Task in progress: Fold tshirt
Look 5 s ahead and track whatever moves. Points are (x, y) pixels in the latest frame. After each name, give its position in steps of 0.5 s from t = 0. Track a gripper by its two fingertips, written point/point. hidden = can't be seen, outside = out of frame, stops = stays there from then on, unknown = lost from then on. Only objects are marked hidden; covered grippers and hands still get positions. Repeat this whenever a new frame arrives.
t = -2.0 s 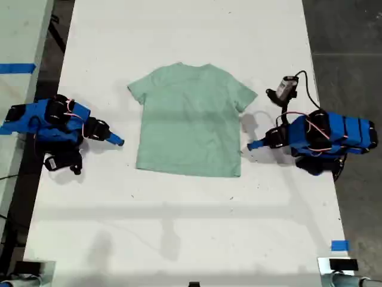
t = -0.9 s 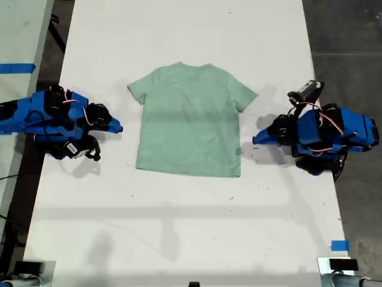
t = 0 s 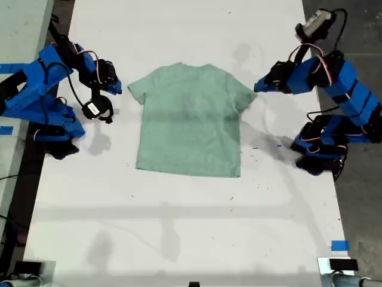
green t-shirt: (191, 118) (191, 118) (191, 118) (191, 118) (192, 117) (197, 117) (204, 115) (196, 118) stops
left gripper: (121, 91)/(118, 94) (121, 81)/(118, 85) (122, 72)/(117, 77) (124, 74)/(118, 78) (125, 75)/(119, 79) (125, 75)/(119, 80) (125, 76)/(119, 81) (125, 77)/(119, 81) (124, 78)/(119, 83) (135, 79)/(121, 84) (154, 70)/(131, 78)
right gripper: (254, 88)/(255, 91) (251, 80)/(258, 83) (248, 73)/(262, 76) (244, 83)/(260, 86) (245, 91)/(250, 91) (253, 94)/(256, 93) (254, 77)/(257, 77) (213, 83)/(215, 84) (193, 72)/(219, 84) (216, 85)/(241, 94) (222, 90)/(247, 99)

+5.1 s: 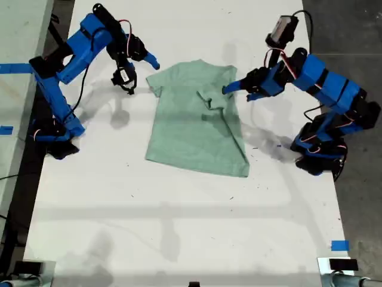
green t-shirt: (196, 118) (196, 118) (189, 117) (184, 116) (185, 117) (188, 119) stops
left gripper: (158, 68)/(133, 77) (164, 81)/(143, 87) (153, 86)/(143, 89) (145, 88)/(143, 89) (150, 80)/(147, 82) (172, 81)/(167, 83) (194, 98)/(177, 99) (184, 89)/(161, 88) (160, 105)/(137, 104) (156, 124)/(133, 122) (154, 135)/(131, 133)
right gripper: (223, 91)/(247, 99) (227, 93)/(250, 102) (234, 95)/(256, 105) (240, 97)/(260, 107) (241, 100)/(261, 109) (240, 103)/(261, 110) (240, 104)/(261, 111) (239, 106)/(260, 113) (236, 114)/(258, 119) (230, 129)/(253, 130) (229, 140)/(245, 139)

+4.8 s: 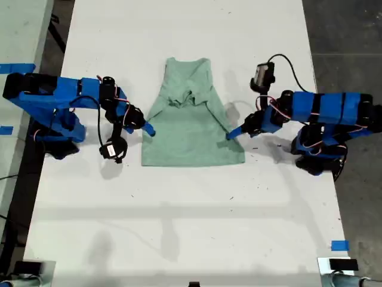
green t-shirt: (190, 120) (191, 120) (202, 124) (194, 121) (194, 121) (194, 121) (193, 121) (186, 120) (179, 122) (180, 121) (181, 120)
left gripper: (153, 135)/(131, 133) (154, 135)/(131, 133) (152, 136)/(130, 134) (152, 136)/(130, 135) (151, 136)/(129, 135) (157, 135)/(135, 134) (165, 139)/(144, 137) (155, 141)/(147, 140) (153, 132)/(151, 133) (172, 135)/(162, 135) (181, 136)/(164, 132)
right gripper: (227, 138)/(249, 136) (232, 143)/(239, 143) (247, 142)/(249, 142) (219, 139)/(221, 140) (197, 138)/(218, 142) (201, 125)/(230, 132) (220, 125)/(245, 132) (220, 127)/(245, 133) (220, 128)/(245, 134) (222, 128)/(245, 134) (224, 128)/(247, 134)

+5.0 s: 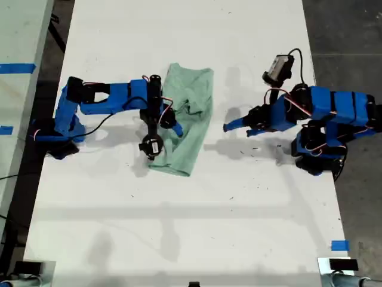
green t-shirt: (181, 120) (181, 120) (181, 120) (181, 120) (181, 120) (181, 120) (182, 119) (182, 119) (182, 119) (183, 123) (185, 142)
left gripper: (181, 136)/(164, 132) (152, 137)/(124, 133) (131, 142)/(104, 143) (146, 148)/(124, 148) (161, 153)/(143, 153) (165, 155)/(154, 156) (169, 156)/(155, 156) (170, 154)/(154, 152) (168, 152)/(156, 151) (165, 157)/(163, 158) (161, 175)/(159, 176)
right gripper: (224, 128)/(247, 134) (233, 138)/(256, 144) (241, 145)/(263, 151) (215, 156)/(233, 159) (188, 167)/(202, 167) (177, 171)/(188, 170) (176, 168)/(191, 168) (174, 164)/(195, 164) (176, 161)/(193, 161) (187, 164)/(190, 165) (193, 182)/(196, 183)

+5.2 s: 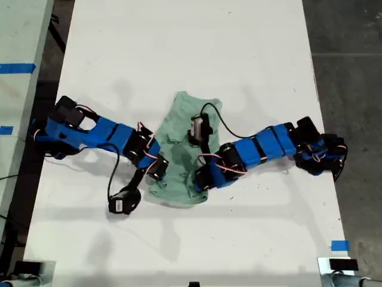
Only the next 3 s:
green t-shirt: (186, 150) (185, 153) (189, 130) (194, 116) (194, 113) (193, 110) (193, 109)
left gripper: (160, 182)/(158, 183) (161, 173)/(159, 174) (174, 120)/(172, 121) (179, 110)/(176, 110) (157, 117)/(155, 119) (135, 125)/(133, 127) (122, 129)/(121, 132)
right gripper: (196, 189)/(199, 190) (200, 182)/(203, 183) (210, 130)/(213, 130) (219, 118)/(222, 119) (232, 124)/(236, 126) (245, 130)/(250, 133) (252, 133)/(258, 138)

